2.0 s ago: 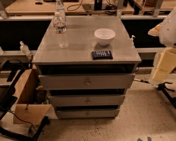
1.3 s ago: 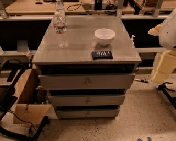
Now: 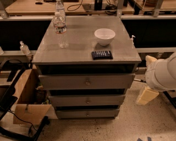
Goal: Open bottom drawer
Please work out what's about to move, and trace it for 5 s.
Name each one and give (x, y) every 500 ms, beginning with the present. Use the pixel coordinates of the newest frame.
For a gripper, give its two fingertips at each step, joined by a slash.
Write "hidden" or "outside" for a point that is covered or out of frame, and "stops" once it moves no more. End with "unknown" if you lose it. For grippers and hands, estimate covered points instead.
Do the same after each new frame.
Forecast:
white robot gripper with yellow fingers: (147, 57)/(138, 103) (141, 65)/(133, 107) (136, 76)/(127, 114) (130, 88)/(121, 121) (123, 97)/(115, 127) (121, 99)/(114, 128) (116, 103)/(110, 131) (113, 106)/(108, 132) (109, 109)/(105, 133) (106, 108)/(104, 130) (105, 106)/(104, 128)

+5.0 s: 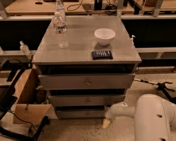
grey bottom drawer with round knob: (87, 113) (87, 113) (87, 113) (87, 113) (87, 114) (87, 114) (87, 115) (87, 116) stops
white robot gripper with yellow fingers: (105, 106)/(104, 128) (105, 106)/(104, 125) (104, 107)/(103, 127) (104, 108)/(103, 123) (103, 109)/(103, 119) (103, 110)/(103, 117) (103, 112)/(102, 117) (103, 114)/(103, 120) stops

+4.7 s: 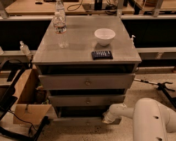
white robot gripper with yellow fingers: (103, 115)/(103, 121) (103, 115)/(103, 121) (103, 115)/(103, 121) (103, 115)/(103, 121) (103, 115)/(103, 121) (104, 113)/(103, 125) (104, 112)/(103, 130) (104, 112)/(103, 132) (105, 116)/(104, 129) (106, 121)/(106, 128) (108, 127)/(108, 132)

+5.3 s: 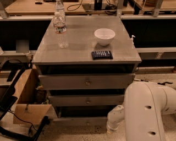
white robot gripper with yellow fingers: (107, 128)/(108, 133) (107, 124)/(107, 129) (106, 118)/(106, 123) (106, 118)/(106, 124) (106, 118)/(106, 125) (105, 113)/(108, 131) (106, 110)/(109, 134) (105, 111)/(108, 135) (105, 113)/(107, 132) (104, 117)/(105, 126) (104, 118)/(105, 124)

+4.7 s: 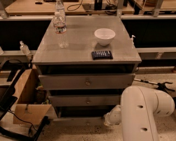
grey bottom drawer with round knob: (87, 117) (87, 117) (87, 118) (87, 119) (87, 120) (87, 121) (87, 122) stops
white robot gripper with yellow fingers: (104, 118)/(105, 124) (104, 119)/(105, 124) (104, 120)/(105, 124) (104, 121)/(105, 126) (105, 123)/(106, 128) (105, 126)/(106, 131) (106, 128)/(107, 133) (106, 129)/(107, 135) stops

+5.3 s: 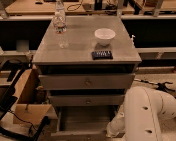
white robot gripper with yellow fingers: (106, 130)/(107, 136) (106, 130)/(107, 136) (106, 130)/(107, 136) (107, 127)/(108, 140) (107, 127)/(109, 140) (107, 128)/(109, 140) (108, 128)/(109, 140) (109, 130)/(110, 140) (110, 132)/(111, 140) stops

